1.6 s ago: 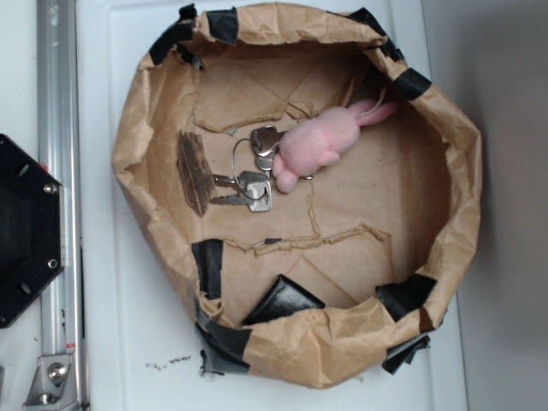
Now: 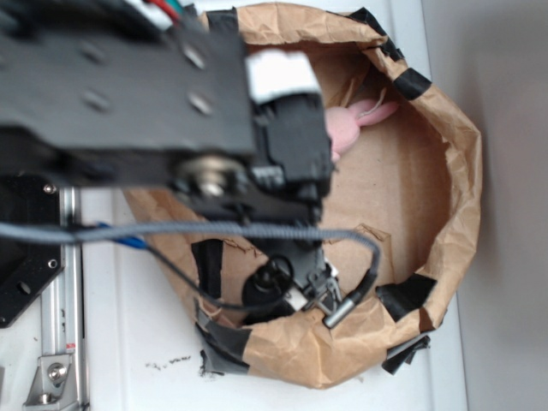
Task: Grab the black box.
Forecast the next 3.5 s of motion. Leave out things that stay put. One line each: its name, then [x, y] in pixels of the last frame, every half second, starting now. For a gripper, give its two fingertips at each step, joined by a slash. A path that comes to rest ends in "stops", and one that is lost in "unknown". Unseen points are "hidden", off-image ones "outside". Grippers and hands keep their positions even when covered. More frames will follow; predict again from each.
black box: [283, 313] [283, 313] [283, 313] [283, 313] hidden hidden hidden [301, 170]
black robot gripper: [233, 214]/[310, 229] [231, 230]/[307, 245] [230, 247]/[304, 260] [245, 266]/[320, 281] [248, 289]/[321, 305] [261, 293]/[322, 308] [261, 240]/[332, 253] [261, 188]/[342, 198]

